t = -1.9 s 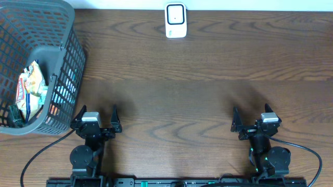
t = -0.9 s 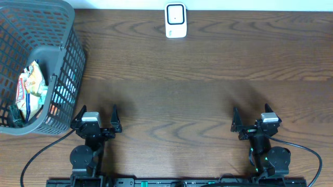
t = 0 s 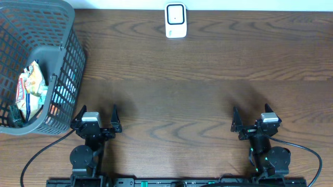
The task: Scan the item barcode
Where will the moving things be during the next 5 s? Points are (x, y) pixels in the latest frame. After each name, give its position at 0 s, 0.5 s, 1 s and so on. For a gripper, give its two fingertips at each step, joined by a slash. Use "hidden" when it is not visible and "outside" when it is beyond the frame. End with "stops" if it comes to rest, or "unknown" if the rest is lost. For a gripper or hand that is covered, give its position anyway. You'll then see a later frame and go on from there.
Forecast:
robot's left gripper: (87, 107)/(115, 106) (87, 107)/(115, 106) (87, 107)/(115, 106) (92, 104)/(119, 107) (95, 95)/(125, 109) (90, 62)/(122, 72) (20, 22)/(57, 12) outside/(21, 44) (2, 85)/(30, 71) (9, 83)/(35, 74) (24, 80)/(46, 76)

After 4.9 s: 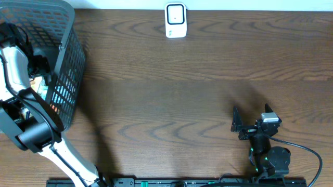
yellow and white snack bag: (31, 90) (30, 90) (30, 89) (30, 90) (30, 90) (30, 90) (29, 91) (28, 92) (25, 92) (21, 65) (55, 39)
robot's left gripper: (23, 78)/(45, 73) (33, 80)/(37, 79) (28, 66)/(29, 66) outside/(15, 43) (16, 82)/(44, 73) (26, 92)/(49, 87) (32, 92)/(35, 91) (27, 96)/(41, 92) (23, 102)/(31, 99) (26, 81)/(28, 80) (16, 10)/(18, 9)

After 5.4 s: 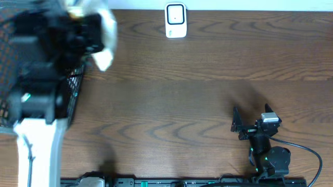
yellow and white snack bag: (99, 30) (154, 65) (169, 75) (170, 75) (170, 75) (170, 75) (170, 75) (173, 77) (180, 82) stops
robot's left gripper: (106, 21)/(108, 20) (154, 57)/(165, 55) (149, 59)/(173, 54) (117, 56)/(146, 58) (47, 64)/(77, 51) (71, 57)/(91, 49) (137, 63)/(142, 62) (167, 78)/(170, 78) (188, 89)/(191, 89) (171, 75)/(175, 75) (170, 93)/(173, 93)

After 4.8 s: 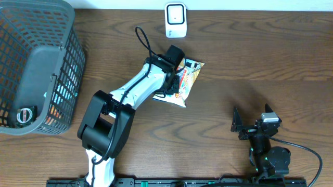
robot's left gripper: (166, 91)/(169, 91) (177, 82)/(181, 82) (174, 64)/(178, 65) (167, 66)/(177, 67) (171, 81)/(184, 82) (172, 96)/(184, 97) (148, 54)/(165, 53) (25, 41)/(45, 24) (17, 85)/(31, 63) (39, 100)/(49, 80) (50, 101)/(57, 81)

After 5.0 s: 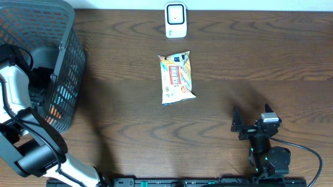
light teal packet: (58, 94) (58, 94) (58, 94) (53, 85) (39, 61) (25, 37) (134, 46) (200, 62) (200, 69) stops
robot's left gripper: (50, 101)/(57, 81) (56, 108)/(60, 88) (54, 102)/(57, 88) (56, 95)/(57, 90) (42, 80)/(42, 78) (23, 38)/(24, 35) (148, 32)/(150, 30) (195, 57)/(197, 57) (195, 62)/(207, 61) (169, 30)/(186, 29) (32, 35)/(51, 17)

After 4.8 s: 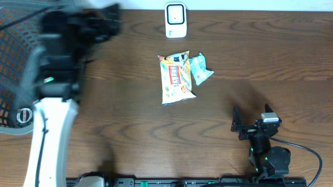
small orange pack: hidden (54, 115) (54, 115) (54, 115) (54, 115) (50, 95) (44, 61) (38, 28) (138, 29) (203, 38) (219, 55)
robot's left gripper: (88, 14)/(110, 5) (12, 93)/(18, 65) (36, 118)/(42, 94) (46, 115)/(55, 92) (45, 123)/(56, 102) (49, 120)/(57, 109) (38, 94)/(40, 90) (23, 32)/(24, 27) (133, 27)/(138, 25) (202, 36)/(206, 36) (209, 51)/(222, 54)

